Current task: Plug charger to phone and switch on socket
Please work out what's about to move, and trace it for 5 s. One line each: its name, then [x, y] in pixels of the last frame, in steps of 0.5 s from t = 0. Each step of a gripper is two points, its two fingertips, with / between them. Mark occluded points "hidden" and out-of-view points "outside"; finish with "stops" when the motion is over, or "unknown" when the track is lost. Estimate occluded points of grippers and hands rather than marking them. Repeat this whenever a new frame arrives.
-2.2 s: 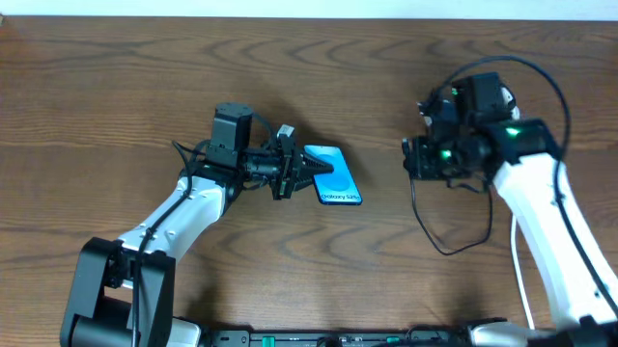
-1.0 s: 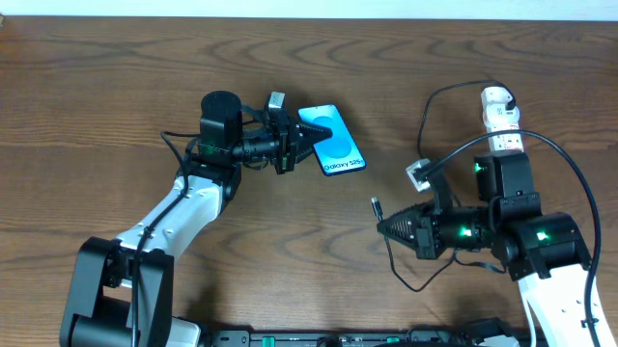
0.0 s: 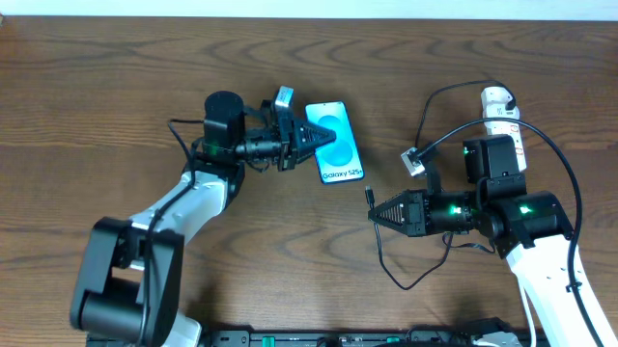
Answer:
robot's right gripper: [371, 215]/[371, 215] [358, 209]/[358, 209] [355, 208]/[355, 208] [354, 206]/[354, 206] [352, 203]/[352, 203] stops

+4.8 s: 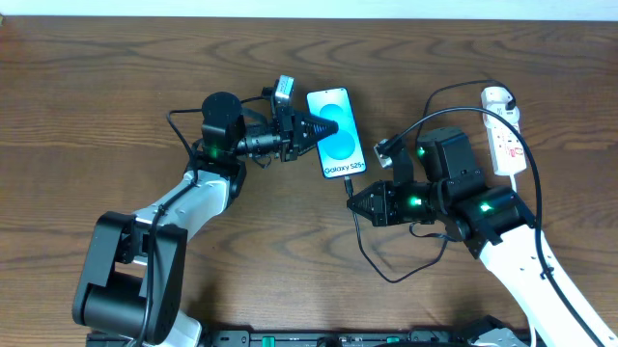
robot's left gripper: [337, 126]/[337, 126] [337, 126]/[337, 125] [337, 126]/[337, 125] [337, 126]/[337, 125] [337, 126]/[337, 125] [336, 125]/[337, 125] [334, 123]/[334, 122] [327, 115]/[327, 114] [328, 113]/[328, 113] [339, 129]/[340, 129] [339, 126]/[339, 126]
robot's right gripper: [349, 205]/[349, 205] [349, 203]/[349, 203] [349, 203]/[349, 203] [349, 203]/[349, 203] [348, 201]/[348, 201] [348, 196]/[348, 196] [348, 190]/[348, 190] [341, 179]/[341, 179] [338, 171]/[338, 171] [344, 191]/[356, 187] [380, 190]/[401, 184]

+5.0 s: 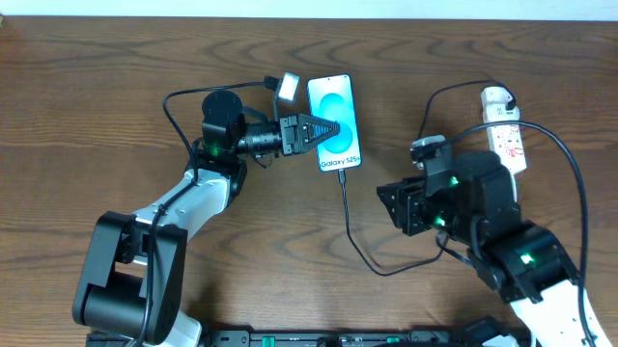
Galaxy phone with blue screen: [334, 122] [332, 119] [329, 117] [326, 114] [325, 116] [332, 130] [339, 145] [341, 156] [335, 158] [332, 159] [332, 164]
black charger cable: [424, 181] [424, 179] [424, 178] [423, 177] [423, 178] [425, 183] [426, 189] [426, 193] stops
robot's left gripper: [339, 126]/[339, 126] [337, 121]/[337, 121] [335, 121]/[336, 120] [330, 116]/[330, 115] [333, 121]/[333, 120] [343, 123]/[343, 122] [370, 142]/[371, 141] [347, 158]/[349, 158] [333, 157]/[334, 157] [334, 168]/[335, 168] [334, 168]/[336, 168]
robot's right gripper: [380, 190]/[401, 184] [345, 192]/[362, 186] [343, 176]/[352, 174] [339, 168]/[339, 168] [336, 178]/[352, 173] [408, 193]/[456, 180] [465, 212]/[518, 210] [466, 212]/[518, 211] [463, 212]/[514, 213] [459, 210]/[510, 212] [459, 209]/[509, 212]

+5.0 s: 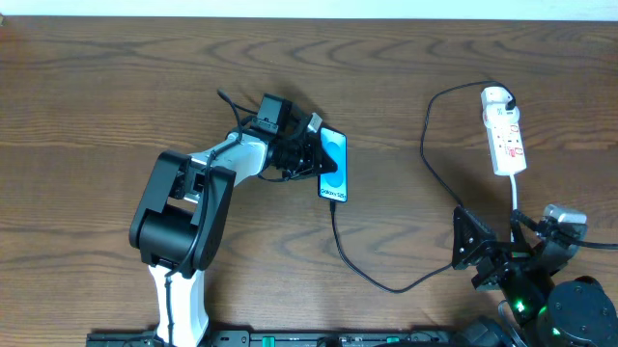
robot's left gripper: [334, 168]/[336, 168] [329, 168]/[337, 166] [324, 166]/[345, 160] [317, 161]/[343, 155] [313, 159]/[345, 153] [302, 153]/[333, 144] [241, 124]/[274, 109] [188, 148]/[233, 137] [144, 194]/[197, 180] stops
robot's right gripper: [459, 209]/[509, 212] [456, 208]/[506, 213] [452, 206]/[501, 212] [452, 205]/[501, 212] [452, 205]/[501, 212] [454, 204]/[503, 212] [447, 203]/[496, 218] [420, 192]/[467, 210] [392, 188]/[431, 202] [470, 185]/[470, 185] [530, 152]/[530, 152]

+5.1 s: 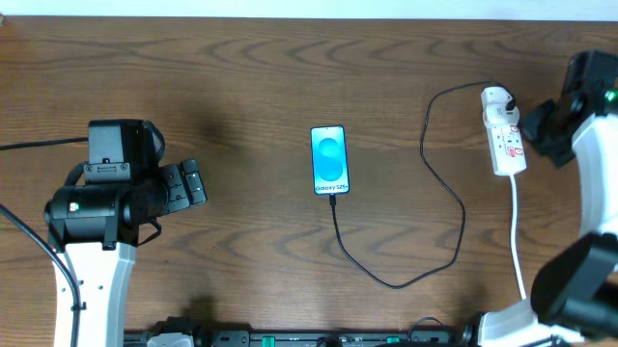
robot's left gripper: [142, 194]/[195, 180] [141, 194]/[195, 180] [141, 194]/[195, 180] [137, 195]/[192, 181] [116, 213]/[177, 198] [100, 241]/[166, 228] [103, 272]/[171, 268] [115, 319]/[179, 314] [112, 331]/[176, 328] stops
robot's right gripper: [537, 141]/[537, 141] [538, 127]/[538, 127] [529, 126]/[529, 126] [530, 124]/[530, 124] [530, 123]/[530, 123] [531, 121]/[531, 121] [523, 130]/[523, 130] [523, 132]/[523, 132] [522, 134]/[522, 134] [523, 128]/[523, 128] [519, 124]/[519, 124]

